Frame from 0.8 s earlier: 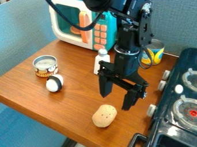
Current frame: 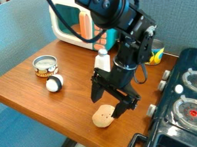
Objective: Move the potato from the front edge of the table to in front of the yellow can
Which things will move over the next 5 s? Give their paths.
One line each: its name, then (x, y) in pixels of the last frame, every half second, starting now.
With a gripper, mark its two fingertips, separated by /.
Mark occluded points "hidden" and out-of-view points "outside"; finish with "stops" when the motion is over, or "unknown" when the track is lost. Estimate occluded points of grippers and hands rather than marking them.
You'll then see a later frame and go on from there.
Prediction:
tan potato: (104, 116) (106, 115) (109, 111) (112, 104) (123, 79) (128, 75) (130, 80) (133, 82) (135, 84) stops
black robot gripper: (94, 102)/(115, 118) (96, 110)/(116, 124) (99, 113)/(116, 124) (102, 108)/(117, 116) (115, 84)/(129, 90) (119, 79)/(133, 84) (115, 82)/(132, 87) (111, 82)/(131, 87) (100, 81)/(122, 87) (80, 81)/(102, 87) (70, 80)/(91, 87)

